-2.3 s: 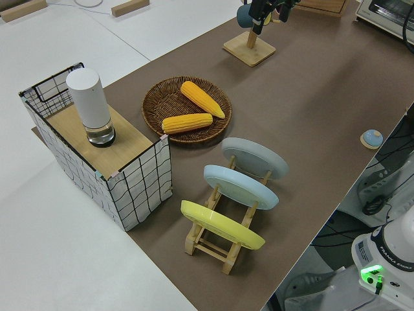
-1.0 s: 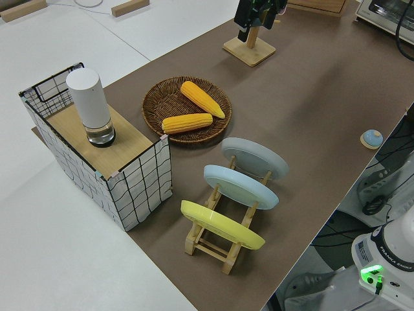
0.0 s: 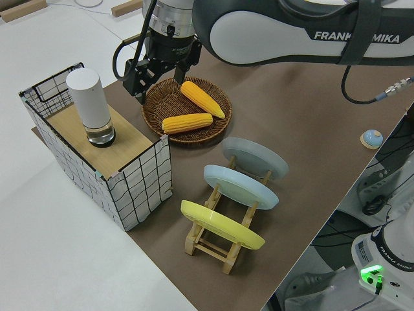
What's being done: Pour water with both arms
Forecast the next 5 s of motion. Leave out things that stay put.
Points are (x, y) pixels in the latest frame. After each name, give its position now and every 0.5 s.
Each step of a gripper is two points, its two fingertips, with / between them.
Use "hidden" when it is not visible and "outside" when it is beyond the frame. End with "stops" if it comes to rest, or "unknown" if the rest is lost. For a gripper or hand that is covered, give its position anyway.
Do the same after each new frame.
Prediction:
clear water bottle with white sleeve: (92, 108) (92, 108) (92, 108) (92, 107) (90, 106) (88, 105) (91, 87) (108, 52) (146, 41) (183, 34) (217, 43)
pink mug: hidden hidden hidden (277, 3) (278, 2) (280, 2) (281, 1) hidden hidden hidden (305, 72)
robot's left gripper: (175, 82)/(140, 101) (137, 89)/(97, 108) (115, 100)/(79, 123) (107, 101)/(74, 124) (107, 99)/(74, 121) (99, 105)/(77, 120) (94, 94)/(72, 109) (118, 50)/(96, 65) (161, 30)/(142, 44) (198, 37)/(183, 50) (229, 48)/(216, 60)
robot's right gripper: outside/(313, 0) (297, 2)/(291, 10) outside/(283, 4) outside outside outside outside outside outside (339, 22)/(338, 22) (327, 53)/(326, 54)

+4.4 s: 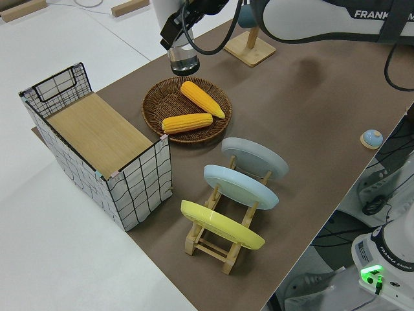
clear water bottle with white sleeve: (176, 32) (210, 41) (234, 50) (243, 59) (249, 65) (252, 67) (273, 64) (291, 65) (308, 71) (321, 77) (326, 84)
pink mug: hidden hidden (302, 76) (295, 86) (290, 93) stops
robot's left gripper: (191, 34)/(175, 48) (222, 46)/(209, 59) (239, 57)/(227, 69) (250, 67)/(238, 79) (251, 69)/(239, 81) (253, 70)/(242, 82) (272, 71)/(260, 81) (294, 67)/(283, 77) (314, 73)/(303, 83) (323, 80)/(312, 89) (326, 89)/(316, 98)
robot's right gripper: (339, 16)/(339, 16) (331, 46)/(330, 47) (315, 74)/(314, 74) (307, 86)/(306, 86) (307, 85)/(301, 86) (315, 66)/(297, 67) (341, 17)/(323, 16) outside outside outside outside

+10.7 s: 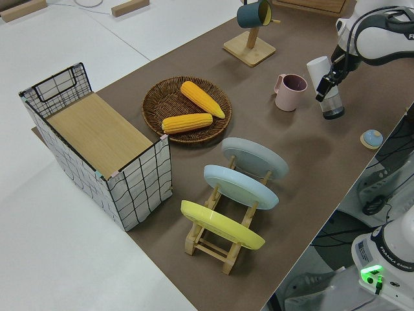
clear water bottle with white sleeve: (325, 87) (307, 80) (288, 72) (262, 65) (209, 59) (157, 53) (113, 55) (96, 75) (89, 91) (87, 104) (86, 110)
robot's left gripper: (328, 92)/(318, 100) (326, 92)/(316, 100) (308, 94)/(300, 104) (265, 63)/(256, 75) (205, 34)/(193, 48) (155, 30)/(138, 45) (123, 57)/(101, 73) (102, 77)/(79, 93) (95, 94)/(72, 110) (95, 107)/(72, 123) (100, 100)/(66, 124)

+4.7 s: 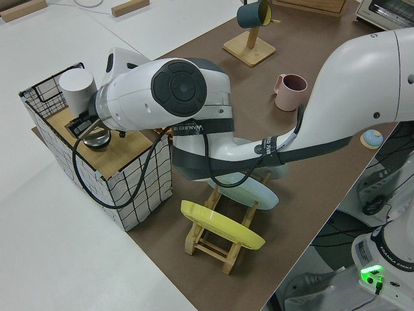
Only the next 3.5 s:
robot's left gripper: (95, 107)/(73, 122) (98, 98)/(64, 122) (106, 100)/(71, 125) (133, 110)/(99, 135) (168, 103)/(138, 128) (212, 63)/(186, 84) (265, 32)/(242, 47) (287, 22)/(264, 34)

